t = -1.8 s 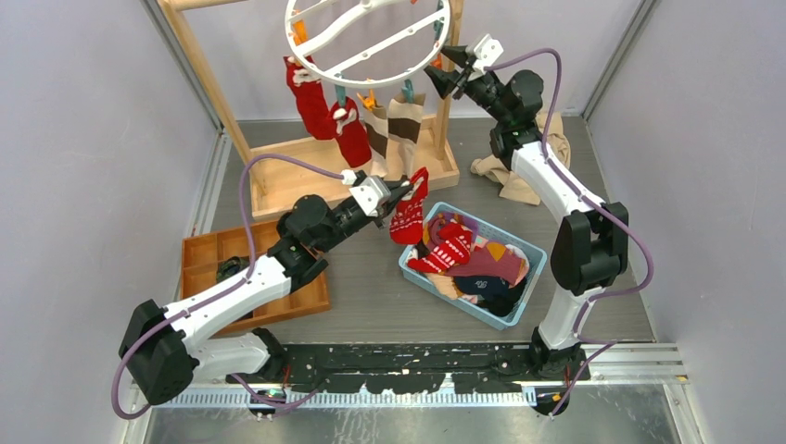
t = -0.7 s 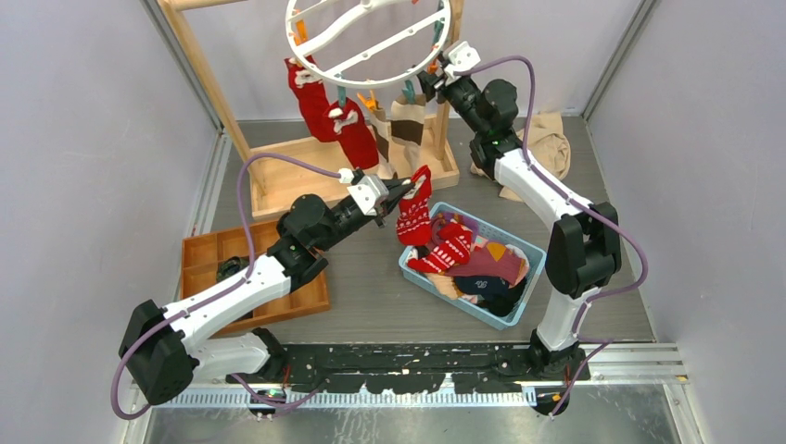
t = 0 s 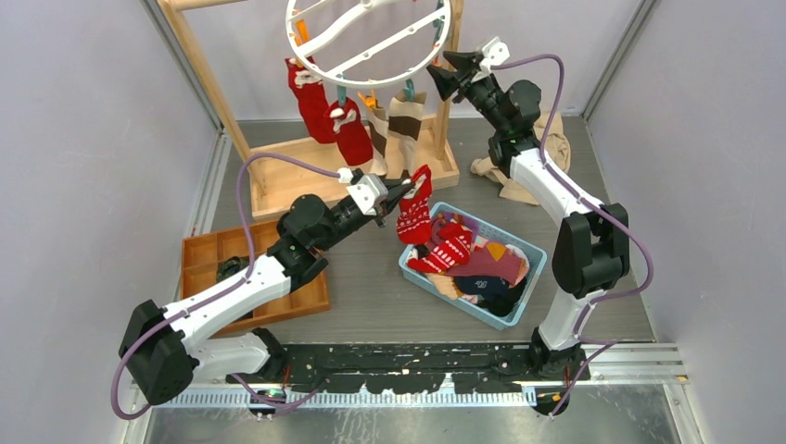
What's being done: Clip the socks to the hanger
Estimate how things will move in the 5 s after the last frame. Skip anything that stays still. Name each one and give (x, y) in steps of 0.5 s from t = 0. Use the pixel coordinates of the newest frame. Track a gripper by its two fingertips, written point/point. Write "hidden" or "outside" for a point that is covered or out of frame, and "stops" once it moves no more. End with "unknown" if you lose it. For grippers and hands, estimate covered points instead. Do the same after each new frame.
red patterned Christmas sock: (414, 209) (414, 209) (417, 206) (422, 201) (425, 197) (427, 195) (428, 194) (429, 194) (429, 194) (424, 188) (413, 177)
red sock with white trim: (311, 101) (308, 99) (308, 99) (308, 98) (308, 96) (308, 96) (308, 95) (308, 93) (307, 91) (307, 84) (306, 74)
red sock with white trim: (351, 132) (351, 134) (352, 131) (351, 132) (347, 130) (346, 130) (345, 130) (340, 129) (335, 128) (329, 124) (321, 118)
beige and brown striped sock: (405, 134) (405, 135) (406, 132) (404, 134) (401, 133) (402, 134) (400, 133) (395, 135) (390, 137) (383, 139) (373, 141)
robot's left gripper: (413, 179)/(414, 181) (413, 179)/(414, 181) (415, 178)/(416, 179) (419, 173)/(420, 174) (424, 166)/(425, 168) (425, 167)/(427, 169) (428, 163)/(429, 165) (431, 164)/(432, 166) (431, 164)/(432, 165) (427, 151)/(428, 153) (414, 140)/(415, 141)
robot's right gripper: (427, 66)/(442, 53) (420, 71)/(438, 50) (422, 78)/(437, 53) (423, 83)/(436, 56) (430, 82)/(442, 54) (429, 85)/(437, 56) (425, 85)/(431, 60) (422, 81)/(428, 58) (423, 75)/(425, 65) (420, 80)/(422, 74) (412, 83)/(415, 78)

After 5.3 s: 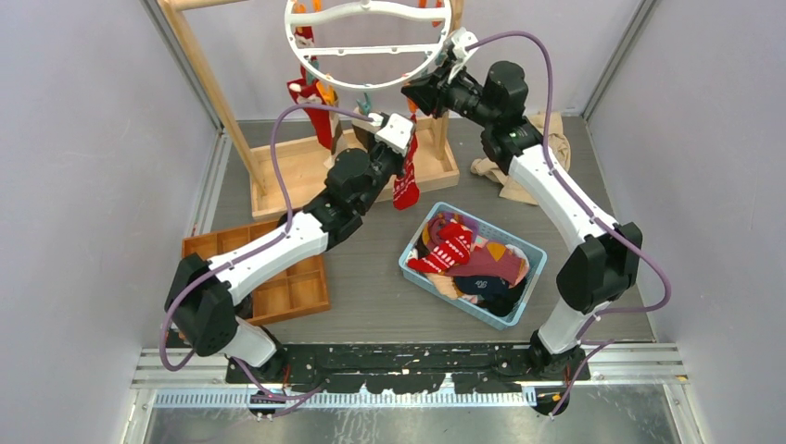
red patterned Christmas sock: (405, 169) (406, 169) (409, 166) (412, 161) (414, 158) (419, 157) (422, 159) (419, 157) (408, 148) (405, 145) (393, 144)
robot's left gripper: (409, 131)/(410, 132) (406, 132)/(407, 132) (408, 128)/(409, 129) (409, 121)/(410, 121) (409, 120)/(411, 120) (413, 117)/(415, 117) (415, 114)/(416, 114) (412, 114)/(414, 115) (405, 113)/(406, 113) (402, 111)/(404, 111) (386, 107)/(387, 107)
robot's right gripper: (404, 89)/(408, 85) (405, 89)/(410, 86) (404, 88)/(409, 85) (403, 89)/(409, 86) (404, 89)/(410, 86) (405, 89)/(410, 86) (405, 89)/(410, 87) (404, 90)/(410, 87) (398, 97)/(412, 90) (402, 100)/(427, 90) (428, 105)/(449, 89)

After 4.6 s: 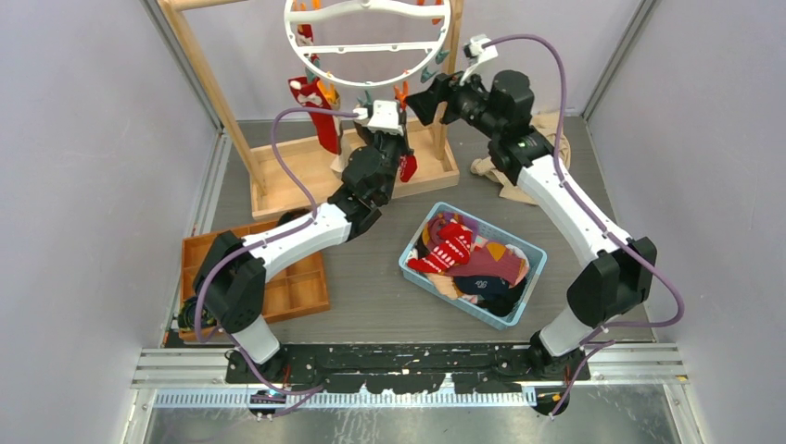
red patterned Christmas sock: (405, 145) (390, 143) (371, 143) (332, 148) (311, 138) (314, 129) (320, 132) stops
red sock with white trim: (307, 65) (309, 60) (322, 51) (351, 43) (377, 40) (385, 40) (389, 45) (383, 52) stops
red sock with white trim: (317, 115) (313, 111) (305, 95) (312, 71) (326, 52) (329, 52) (338, 56) (334, 63) stops
beige and brown striped sock: (366, 142) (360, 143) (341, 139) (316, 122) (319, 102) (321, 96) (325, 95) (317, 104) stops
robot's left gripper: (401, 110)/(402, 110) (380, 106)/(382, 106) (356, 106)/(357, 106) (313, 108)/(315, 108) (286, 97)/(287, 96) (287, 89)/(288, 89) (292, 95)/(295, 94) (278, 100)/(295, 96) (271, 121)/(296, 118) (282, 156)/(304, 155) (286, 162)/(307, 161)
robot's right gripper: (408, 98)/(433, 88) (428, 111)/(449, 95) (428, 124)/(447, 107) (428, 139)/(444, 121) (430, 157)/(445, 137) (432, 174)/(446, 152) (444, 213)/(450, 183) (462, 253)/(453, 219) (458, 266)/(446, 241) (429, 273)/(422, 254) (420, 265)/(420, 264)

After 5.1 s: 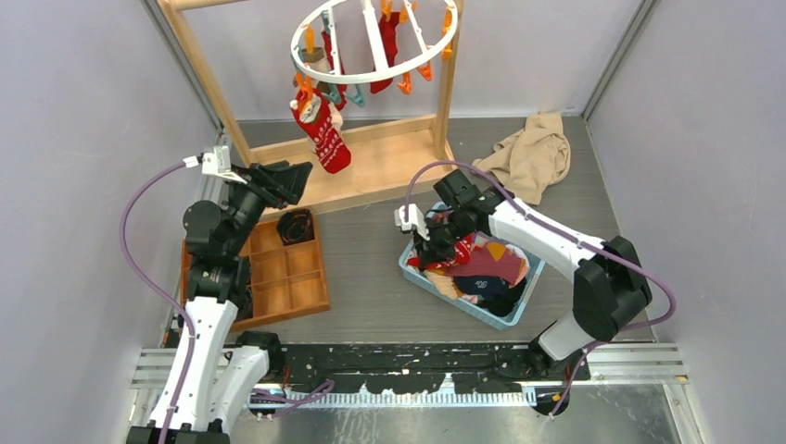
red patterned Christmas sock: (445, 251) (445, 225) (433, 186) (420, 145) (405, 154) (404, 151) (400, 157) (394, 164) (389, 171) (383, 178) (384, 194)
robot's left gripper: (288, 162)/(308, 162) (308, 159)/(325, 167) (330, 161)/(341, 176) (378, 182)/(388, 197) (398, 200)/(414, 218) (394, 192)/(408, 202) (410, 197)/(416, 203) (408, 208)/(408, 209) (377, 196)/(377, 196) (385, 184)/(385, 183) (384, 173)/(384, 172)
robot's right gripper: (421, 263)/(421, 263) (441, 219)/(441, 219) (426, 158)/(426, 158) (421, 118)/(421, 118) (410, 123)/(410, 123) (407, 124)/(407, 124) (407, 128)/(408, 128) (408, 138)/(412, 133) (404, 173)/(420, 138) (405, 220)/(406, 179) (397, 213)/(402, 177)

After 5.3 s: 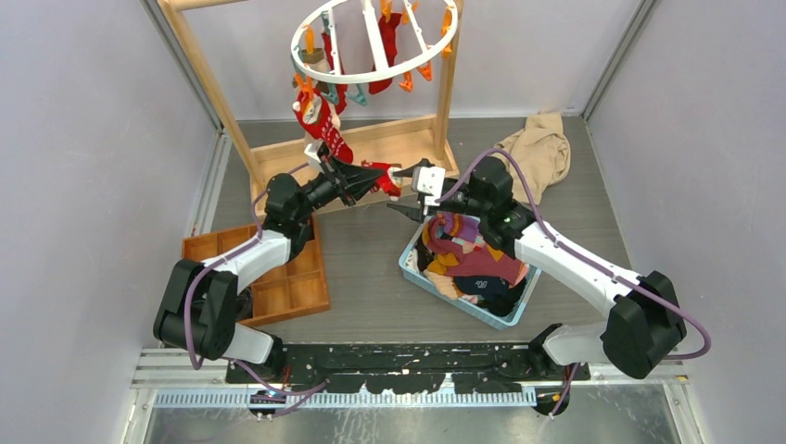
red patterned Christmas sock: (383, 179) (382, 180) (400, 198) (396, 216) (389, 225) (389, 229) (389, 233) (391, 228) (392, 222) (391, 222) (383, 219)
robot's left gripper: (384, 171)/(384, 170) (382, 167)/(382, 167) (366, 184)/(362, 177) (355, 204)/(363, 226) (384, 210)/(390, 231) (386, 204)/(391, 220) (389, 216)/(389, 217) (381, 210)/(381, 211) (382, 208)/(383, 209) (383, 209)/(383, 210) (366, 206)/(374, 223)
robot's right gripper: (387, 204)/(393, 174) (386, 181)/(386, 181) (403, 186)/(404, 186) (402, 207)/(402, 206) (395, 213)/(395, 213) (396, 217)/(396, 216) (401, 216)/(399, 197) (406, 227)/(399, 191) (393, 214)/(388, 188) (389, 199)/(389, 195) (388, 195)/(388, 193)

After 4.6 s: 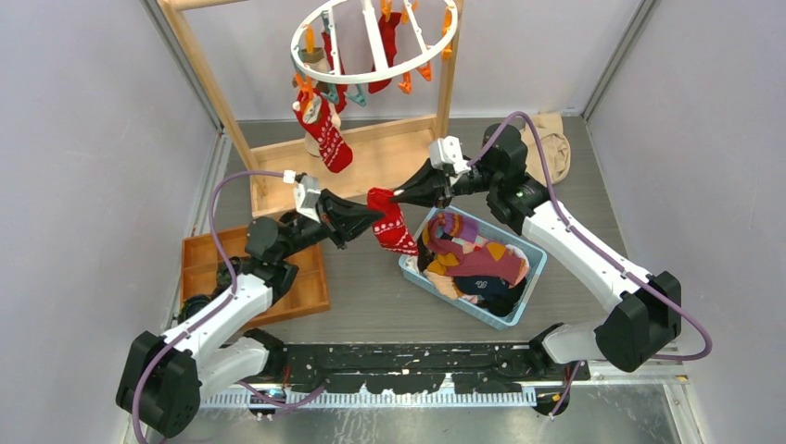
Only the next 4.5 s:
red patterned Christmas sock: (391, 222) (381, 218) (381, 217) (383, 219) (383, 221) (375, 218) (360, 208) (353, 205) stops
robot's left gripper: (382, 209)/(383, 210) (364, 203)/(372, 221) (371, 193)/(377, 205) (365, 190)/(373, 202) (375, 198)/(376, 200) (364, 197)/(364, 198) (345, 187)/(346, 187) stops
robot's right gripper: (389, 199)/(389, 196) (387, 195)/(387, 193) (384, 199)/(384, 196) (386, 200)/(386, 197) (385, 202)/(385, 199) (384, 201)/(384, 169) (358, 145)/(363, 120) (326, 126)/(335, 108) (325, 110)/(341, 90) (318, 114)/(338, 91)

